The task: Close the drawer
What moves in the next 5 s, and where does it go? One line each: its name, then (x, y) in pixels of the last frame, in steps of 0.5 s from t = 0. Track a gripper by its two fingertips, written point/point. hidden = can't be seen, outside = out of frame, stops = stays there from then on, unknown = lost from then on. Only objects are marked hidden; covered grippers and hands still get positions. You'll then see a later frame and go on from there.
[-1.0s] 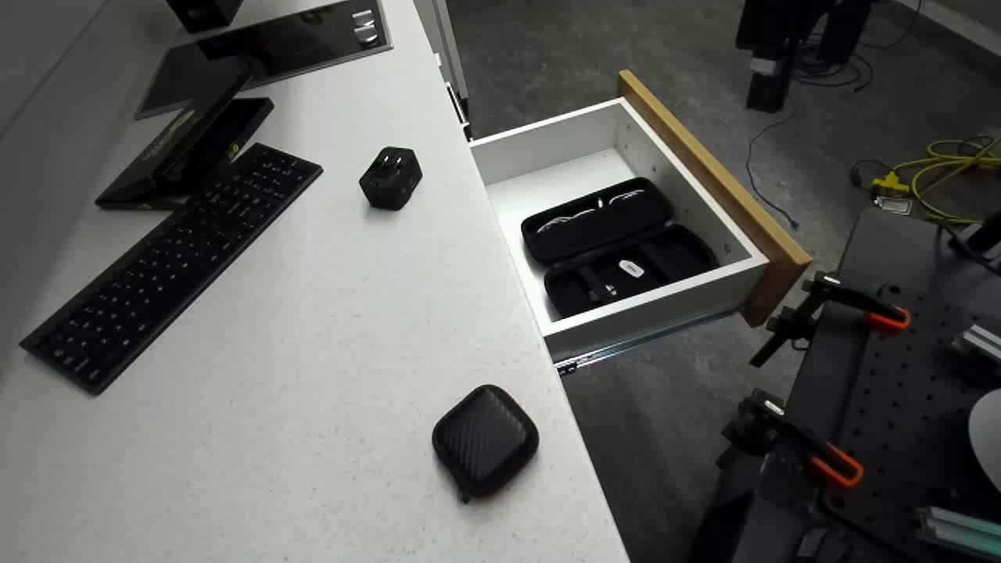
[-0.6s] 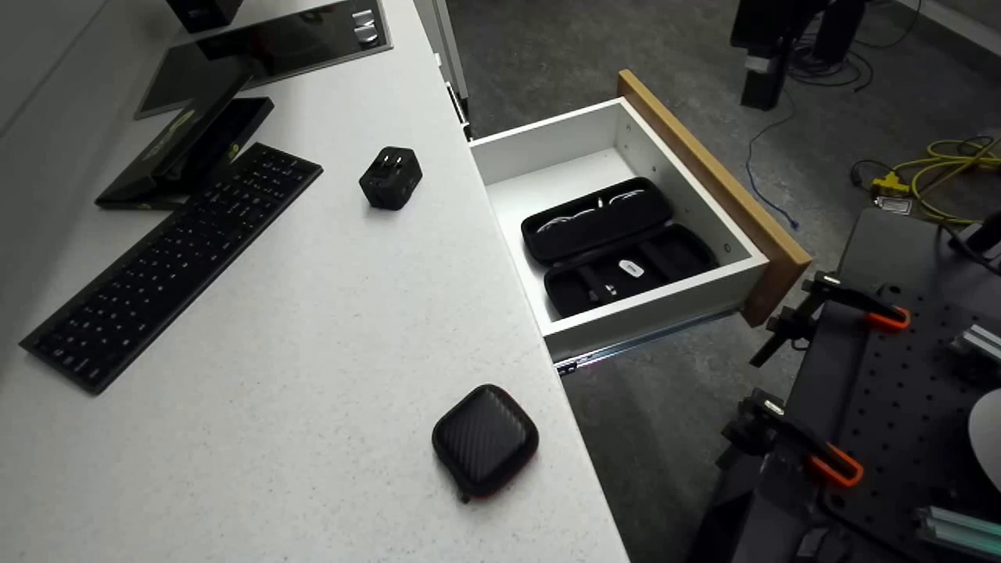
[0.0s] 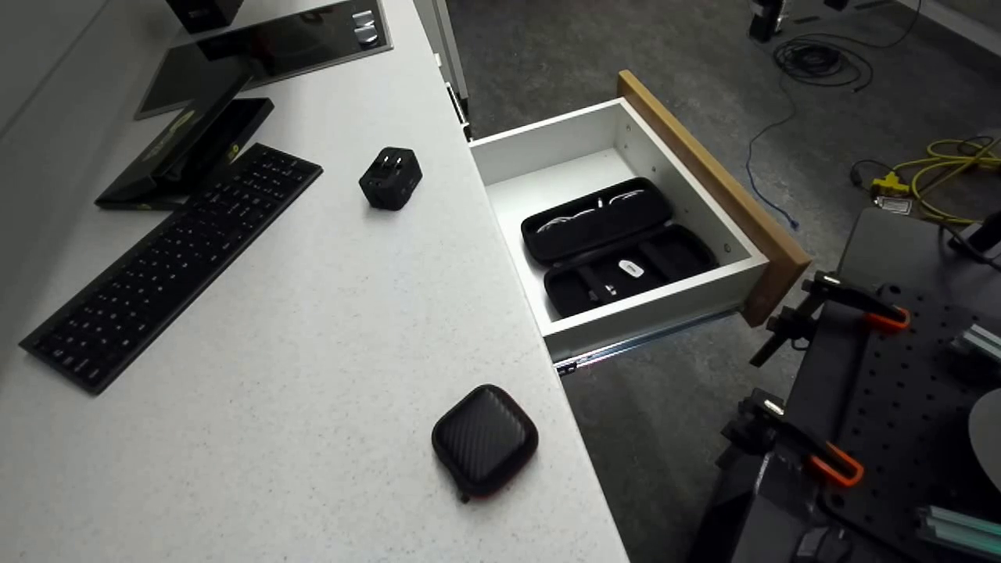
white drawer with wooden front: (633, 219) (633, 219) (633, 219) (633, 219) (629, 221) (596, 231) (548, 246) (535, 250) (535, 250) hidden hidden
black two-finger gripper: (759, 39)/(834, 8) (753, 77)/(822, 53) (745, 78)/(813, 58) (719, 113)/(783, 98) (684, 150)/(742, 137) (645, 170)/(700, 158) (608, 178)/(661, 165) (593, 179)/(648, 168) (587, 178)/(643, 169) (558, 194)/(612, 185) (525, 212)/(577, 204)

